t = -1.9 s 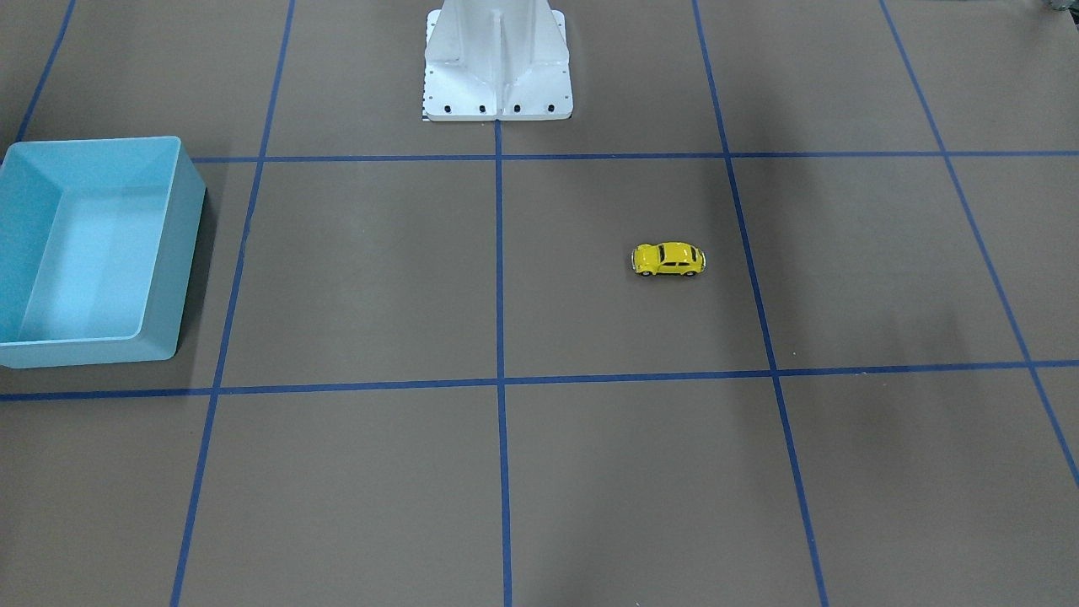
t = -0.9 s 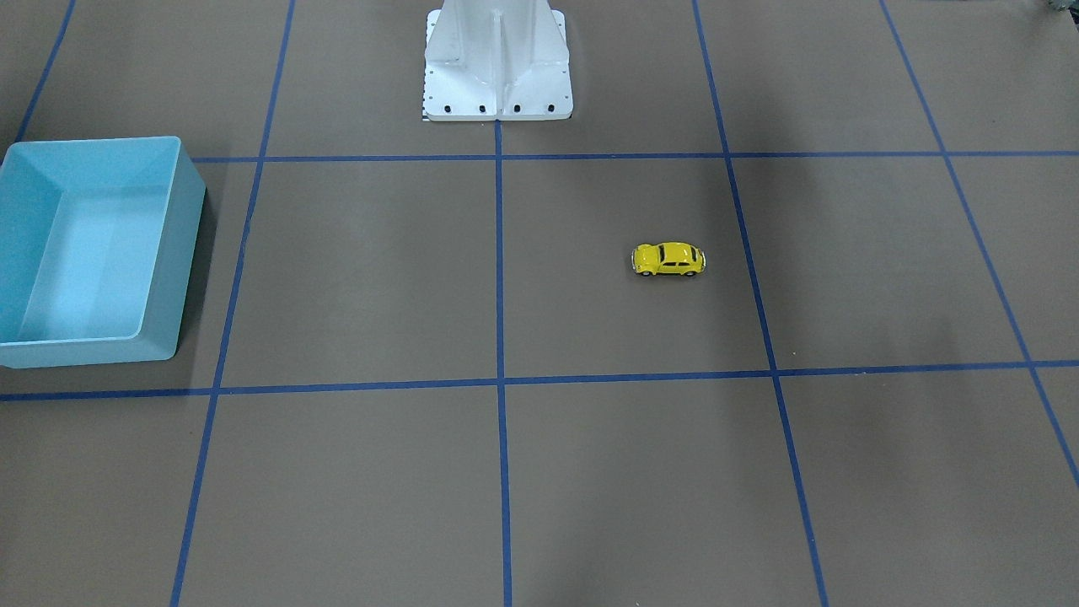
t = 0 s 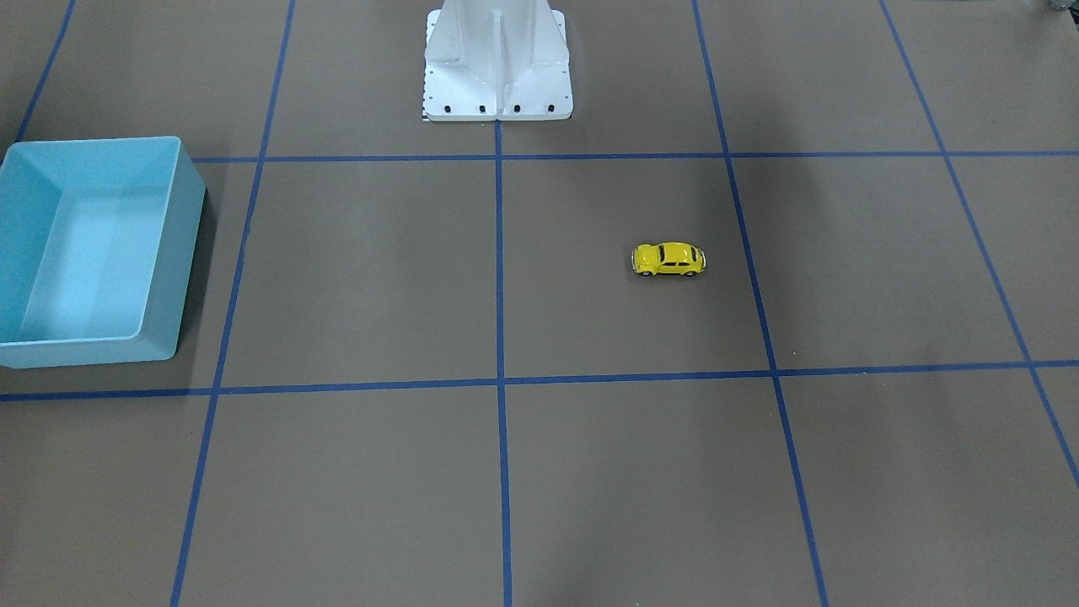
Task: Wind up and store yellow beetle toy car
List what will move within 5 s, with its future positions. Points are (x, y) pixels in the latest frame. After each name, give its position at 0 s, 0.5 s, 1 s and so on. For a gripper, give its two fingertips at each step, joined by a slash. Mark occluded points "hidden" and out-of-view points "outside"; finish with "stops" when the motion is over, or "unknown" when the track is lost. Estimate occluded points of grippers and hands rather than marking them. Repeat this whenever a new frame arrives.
robot's left gripper: outside outside outside/(1023, 222) (916, 266)/(853, 224) (750, 200)/(708, 150) (648, 149)/(627, 101) (634, 183)/(624, 137) (634, 211)/(628, 164) (646, 236)/(646, 187) (655, 267)/(657, 219) (647, 273)/(648, 224)

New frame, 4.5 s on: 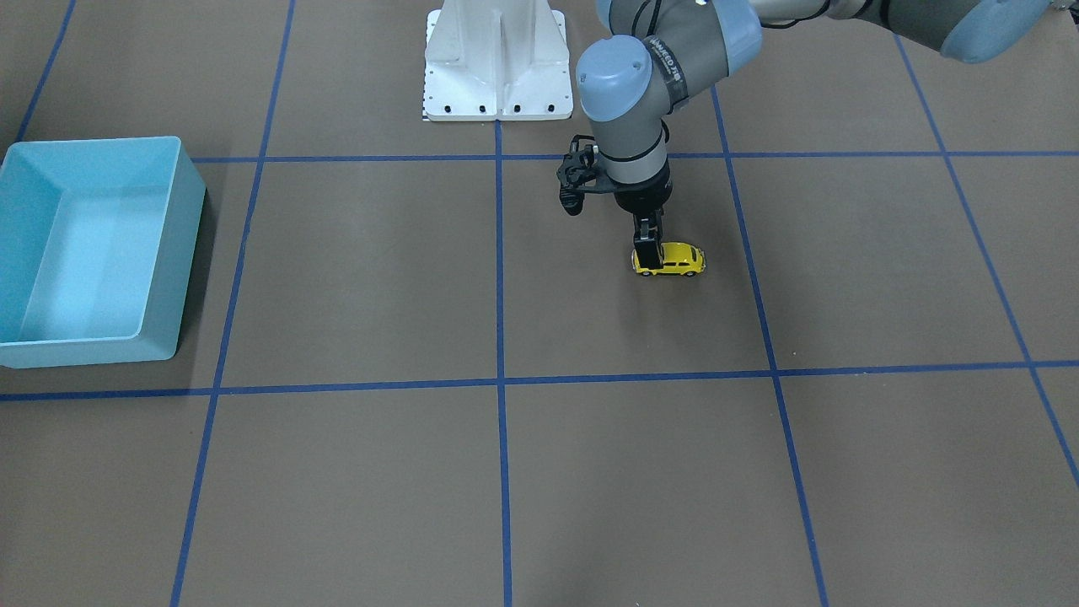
robot's left gripper: (656, 266)/(657, 217) (648, 272)/(649, 224) (643, 276)/(641, 229) (642, 277)/(640, 231) (640, 272)/(640, 227) (647, 277)/(646, 232) (648, 285)/(648, 240) (647, 282)/(646, 240) (645, 279)/(644, 237) (649, 279)/(648, 241) (649, 274)/(648, 248)

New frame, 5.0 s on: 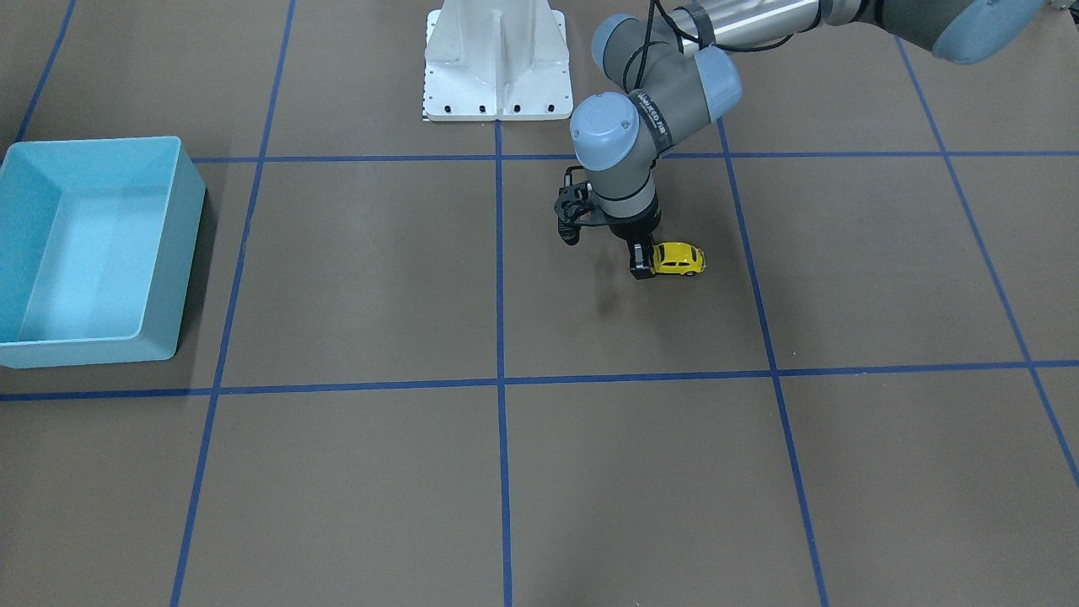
yellow beetle toy car: (668, 258) (677, 263) (690, 259) (704, 254) (718, 250) (736, 251) (741, 256) (744, 261) stops
robot's left gripper: (649, 274)/(648, 248) (656, 279)/(654, 253) (668, 265)/(663, 239) (688, 255)/(682, 229) (702, 262)/(697, 236) (721, 263)/(715, 238) (728, 273)/(723, 247) (732, 277)/(728, 251) stops

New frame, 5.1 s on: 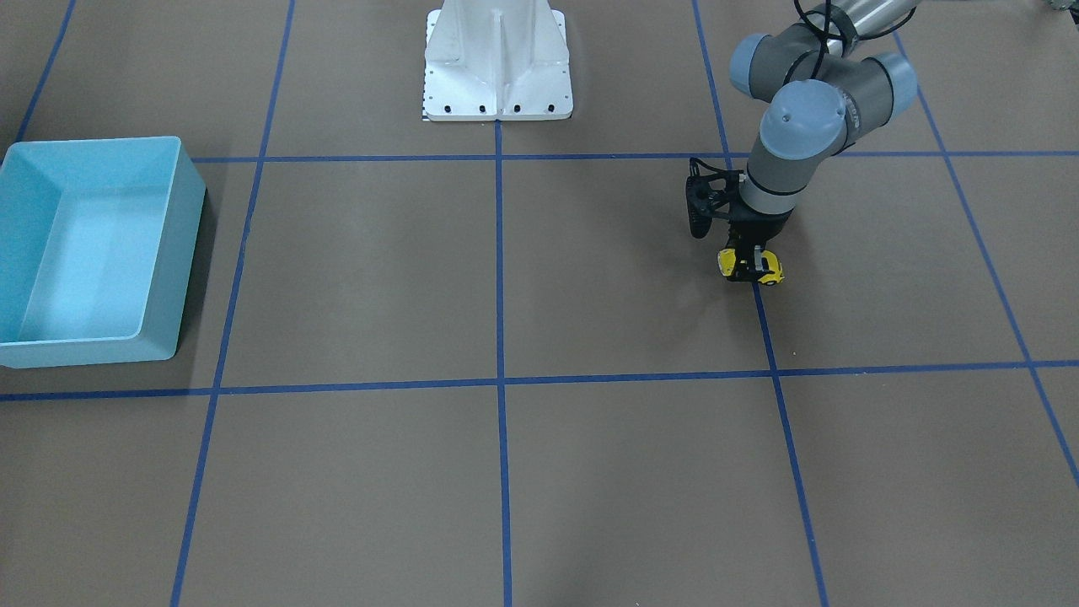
yellow beetle toy car: (750, 265) (751, 266) (753, 266) (756, 266) (760, 266) (767, 265) (773, 264) (776, 262) (779, 260) (785, 260) (793, 260)
robot's left gripper: (736, 280)/(732, 254) (737, 280)/(733, 255) (736, 281)/(732, 255) (737, 281)/(733, 255) (745, 280)/(741, 254) (753, 278)/(749, 253) (758, 275)/(754, 250) (762, 273)/(758, 248) (765, 273)/(761, 248) (772, 273)/(768, 247) (778, 274)/(774, 248)

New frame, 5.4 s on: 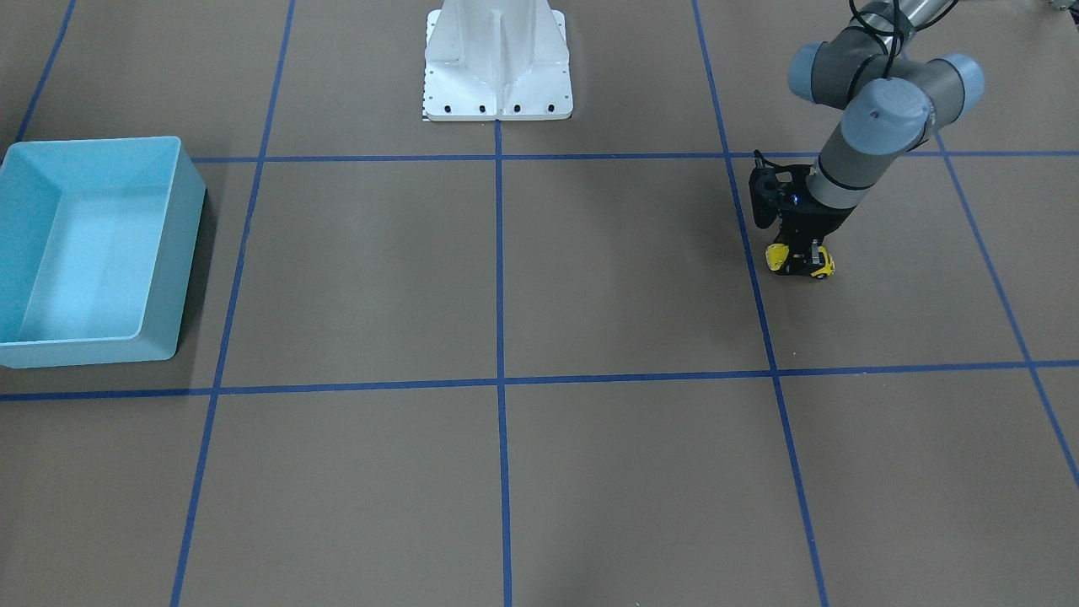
yellow beetle toy car: (799, 260) (804, 258) (750, 256) (627, 250) (484, 242) (442, 240) (400, 237) (379, 236) stops
robot's left gripper: (783, 274)/(778, 248) (787, 271)/(783, 246) (793, 281)/(787, 239) (811, 287)/(802, 240) (855, 289)/(834, 240) (951, 280)/(901, 238) (1065, 263)/(998, 231) outside/(1062, 212) outside outside outside
robot's right gripper: outside outside outside outside outside outside outside outside (11, 180)/outside (203, 159)/(153, 210) (311, 183)/(288, 236)

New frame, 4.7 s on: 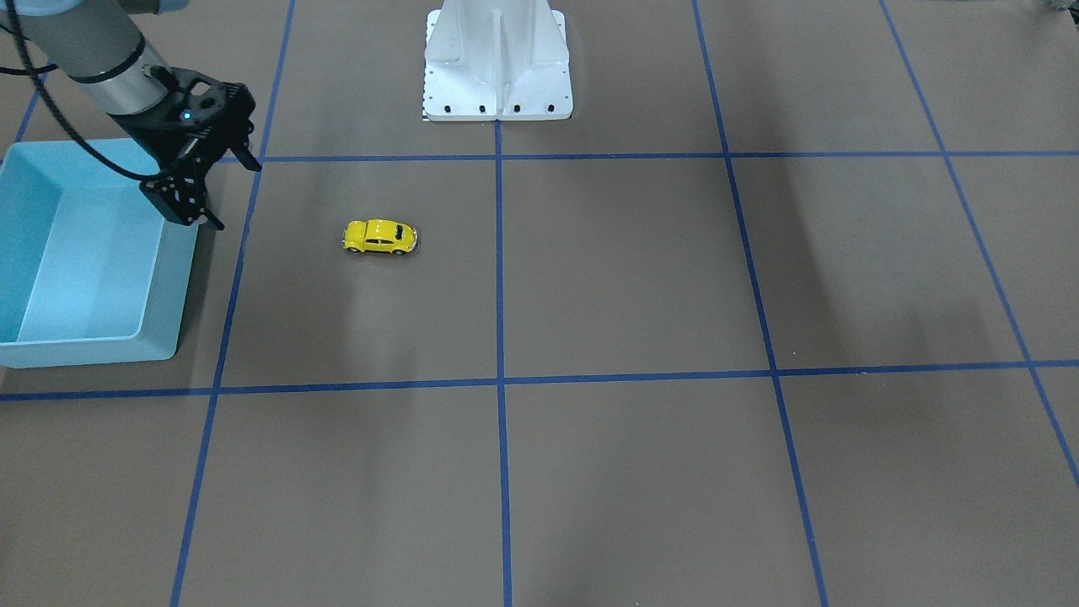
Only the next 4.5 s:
yellow beetle toy car: (379, 236) (379, 236) (379, 236) (379, 236) (379, 236) (379, 236) (379, 236) (379, 236) (351, 232) (325, 228)
robot's right gripper: (258, 165)/(222, 217) (346, 195)/(328, 247) (380, 187)/(366, 236) (384, 188)/(370, 236) (384, 203)/(370, 249) (387, 206)/(373, 252) (393, 209)/(380, 252) (397, 216)/(388, 246) (395, 216)/(387, 238) (316, 202)/(302, 227)

